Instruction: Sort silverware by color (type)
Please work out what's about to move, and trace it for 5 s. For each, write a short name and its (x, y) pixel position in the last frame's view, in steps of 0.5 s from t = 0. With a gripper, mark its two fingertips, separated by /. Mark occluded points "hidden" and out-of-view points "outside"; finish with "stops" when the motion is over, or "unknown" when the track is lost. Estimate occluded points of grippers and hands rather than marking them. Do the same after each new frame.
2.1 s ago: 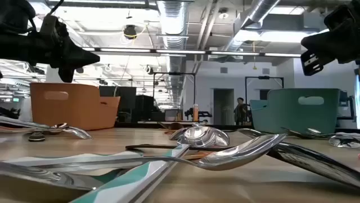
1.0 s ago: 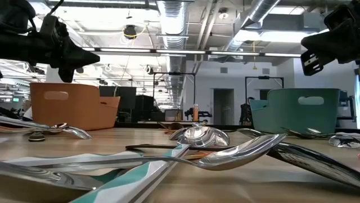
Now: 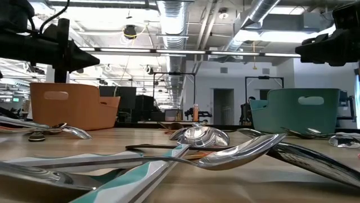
silver spoon with pale handle: (335, 134) (335, 134) (335, 134) (335, 134) (335, 134) (335, 134) (335, 134) (323, 132) (312, 92) (281, 66) hidden
shiny silver spoon: (345, 141) (345, 141) (345, 141) (345, 141) (345, 141) (345, 141) (345, 141) (336, 140) (332, 140) stops
robot's left gripper: (99, 61)/(99, 61) (101, 48)/(101, 48) (116, 32)/(116, 32) (125, 28)/(126, 22) (118, 48)/(120, 41) (101, 64)/(104, 59) (97, 76)/(100, 72) (98, 82)/(102, 77) (99, 81)/(103, 76) (105, 76)/(109, 71) (105, 76)/(111, 71)
robot's right gripper: (297, 54)/(295, 54) (294, 9)/(292, 10) (279, 36)/(279, 39) (290, 71)/(290, 71) (308, 93)/(312, 95) outside outside (352, 144)/(356, 143) (325, 96)/(327, 97) (276, 71)/(278, 72) (286, 102)/(292, 102)

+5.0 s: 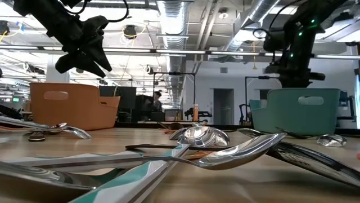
dark metal utensil: (303, 135) (303, 135) (303, 135) (303, 135) (303, 135) (303, 135) (303, 135) (303, 135) (285, 118) (240, 75) (208, 39)
shiny silver spoon: (332, 140) (332, 140) (332, 140) (332, 140) (332, 140) (332, 140) (332, 140) (332, 140) (329, 141) (323, 141) (322, 141)
robot's left gripper: (105, 76)/(111, 71) (105, 76)/(110, 70) (107, 73)/(112, 67) (105, 70)/(109, 63) (101, 70)/(102, 63) (101, 72)/(104, 66) (102, 72)/(105, 66) (104, 71)/(107, 65) (112, 63)/(116, 56) (129, 39)/(131, 28) (152, 25)/(156, 8)
robot's right gripper: (286, 102)/(292, 102) (267, 84)/(276, 88) (250, 74)/(259, 80) (253, 94)/(264, 99) (301, 107)/(310, 108) (314, 125)/(318, 123) (319, 132)/(323, 130) (325, 141)/(327, 138) (322, 141)/(323, 141) (233, 77)/(233, 78) (199, 28)/(200, 28)

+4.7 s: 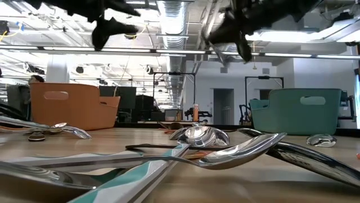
dark metal utensil: (217, 51) (202, 32) (194, 12) (195, 8) (195, 12) (147, 43) (116, 47) (84, 62) hidden hidden hidden
robot's left gripper: (140, 29)/(142, 15) (165, 12)/outside outside outside outside (144, 10)/(144, 10) (106, 25)/(106, 25) (104, 43)/(104, 43) (86, 81)/(89, 80) (89, 75)/(96, 73) (109, 35)/(113, 28)
robot's right gripper: (204, 41)/(205, 41) (192, 19)/(192, 19) outside outside outside (185, 38)/(187, 48) (189, 48)/(192, 56) (192, 53)/(196, 61) (211, 58)/(215, 65) (220, 53)/(224, 60) (222, 58)/(228, 64)

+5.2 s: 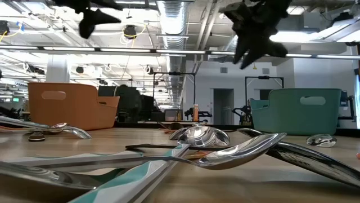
robot's left gripper: (123, 20)/(124, 10) (139, 26)/(139, 15) (144, 31)/(145, 21) (139, 47)/(141, 38) (126, 63)/(129, 54) (109, 65)/(109, 56) (95, 79)/(96, 71) (99, 62)/(99, 51) (115, 46)/(117, 35) (116, 46)/(119, 35) (116, 48)/(119, 38)
robot's right gripper: (236, 66)/(243, 71) (355, 75)/outside outside (331, 54)/(338, 60) (233, 80)/(240, 84) (188, 106)/(196, 111) (168, 95)/(174, 98) (175, 107)/(183, 109) (177, 114)/(185, 115) (180, 122)/(187, 123) (182, 128)/(189, 129)

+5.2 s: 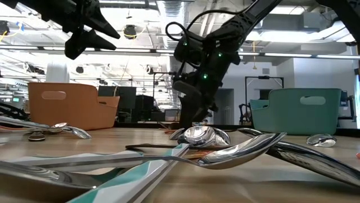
silver spoon with pink handle: (186, 128) (187, 128) (191, 113) (196, 91) hidden hidden hidden hidden hidden hidden hidden
robot's left gripper: (116, 48)/(119, 38) (116, 48)/(120, 39) (116, 48)/(119, 38) (125, 35)/(127, 25) outside outside outside outside outside outside outside
robot's right gripper: (180, 130)/(186, 131) (190, 146)/(195, 146) (192, 129)/(192, 129) (172, 49)/(172, 50) outside outside outside outside outside outside outside

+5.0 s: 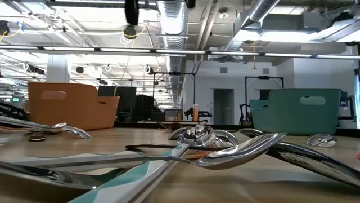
robot's left gripper: outside (126, 2)/(126, 2) outside outside outside outside outside outside outside (110, 18)/(112, 7) (112, 28)/(114, 15)
robot's right gripper: outside outside outside/(169, 4) (169, 0)/(173, 14) (170, 1)/(173, 15) (187, 29)/(194, 41) (243, 64)/(249, 67) (310, 80)/(306, 81) (294, 39)/(292, 40) (319, 76)/(315, 76) (332, 121)/(315, 119)

